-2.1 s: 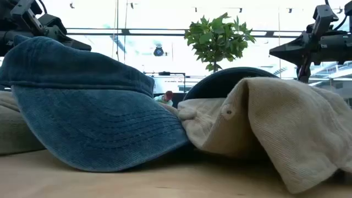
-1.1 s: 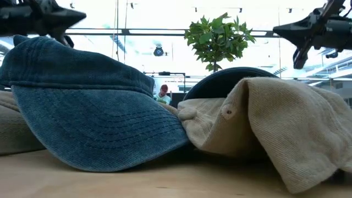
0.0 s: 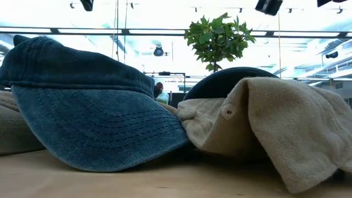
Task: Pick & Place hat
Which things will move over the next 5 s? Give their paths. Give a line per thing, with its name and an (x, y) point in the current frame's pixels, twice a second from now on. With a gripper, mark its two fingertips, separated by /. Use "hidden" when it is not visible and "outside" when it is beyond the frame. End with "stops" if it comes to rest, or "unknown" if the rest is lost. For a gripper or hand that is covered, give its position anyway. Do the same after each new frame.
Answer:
dark blue cap: (235, 100) (235, 100) (235, 100) (235, 100) (235, 100) (235, 101) (235, 102) (235, 103) (235, 99) (229, 70) (210, 18)
robot's right gripper: outside outside/(236, 10) (258, 9)/(250, 25) (257, 55)/(249, 74) (242, 80)/(237, 94) (238, 84)/(236, 93) (242, 83)/(240, 93) (239, 88)/(237, 102) (235, 99)/(234, 101) (236, 67)/(236, 68) outside

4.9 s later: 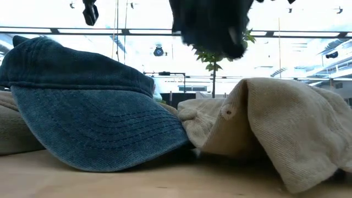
dark blue cap: (212, 21) (202, 9) (231, 31) (259, 63) (266, 81) (265, 90) hidden hidden hidden hidden hidden
robot's left gripper: outside (120, 5)/(120, 4) stops
robot's right gripper: outside outside (238, 15)/(238, 15) (258, 52)/(258, 52) (261, 64)/(261, 64) (259, 78)/(259, 78) (261, 88)/(261, 88) (257, 97)/(257, 97) (259, 104)/(259, 104) (261, 110)/(261, 110) (260, 110)/(261, 110)

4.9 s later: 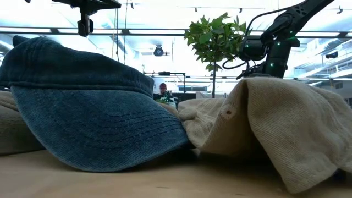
robot's left gripper: (121, 6)/(121, 5) (121, 6)/(121, 6) (116, 13)/(116, 9) (114, 39)/(120, 17) (110, 45)/(119, 16) outside outside (128, 5)/outside (128, 6)/outside (99, 57)/(75, 6) (95, 88)/(73, 54)
robot's right gripper: (261, 110)/(261, 110) (261, 99)/(266, 101) (280, 60)/(284, 65) outside/(257, 13) outside/(234, 4) outside outside outside outside outside outside

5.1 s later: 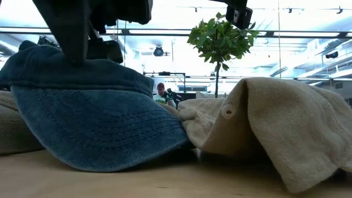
blue denim cap: (88, 106) (85, 105) (96, 37) (118, 20) (135, 4) (153, 3) (152, 1) (145, 2) (144, 3) (169, 8) (186, 7)
robot's left gripper: (100, 89)/(83, 63) (80, 75)/(79, 73) outside outside outside outside outside outside outside outside outside

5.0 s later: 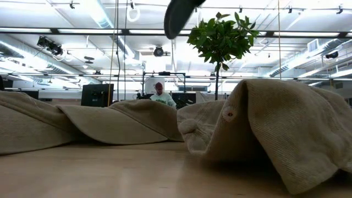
blue denim cap: (186, 7) (255, 21) (289, 36) (283, 51) (276, 63) (267, 73) (266, 83) (260, 89) (258, 97) hidden hidden
robot's right gripper: outside outside outside (272, 14)/(272, 15) (261, 31)/(261, 32) (251, 44)/(251, 45) (250, 57)/(250, 58) (245, 65)/(245, 65) (245, 79)/(245, 80) (251, 86)/(251, 88) (252, 84)/(259, 93)

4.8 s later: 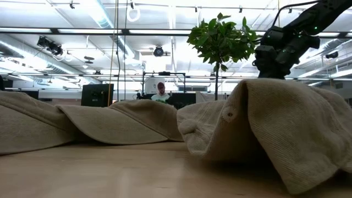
beige cap: (275, 130) (275, 130) (275, 130) (275, 130) (275, 130) (275, 130) (275, 130) (275, 130) (273, 123) (270, 115) (264, 120)
robot's left gripper: outside outside outside (115, 15)/(110, 2) (119, 33)/(118, 21) (130, 29)/(129, 17) (143, 14)/(140, 1) (158, 0)/outside outside outside outside
robot's right gripper: (254, 87)/(256, 91) (252, 72)/(261, 83) (269, 50)/(275, 63) outside/(282, 19) outside outside/(274, 2) outside/(279, 23) outside (344, 86)/outside (338, 117)/outside (321, 115)/(323, 118)

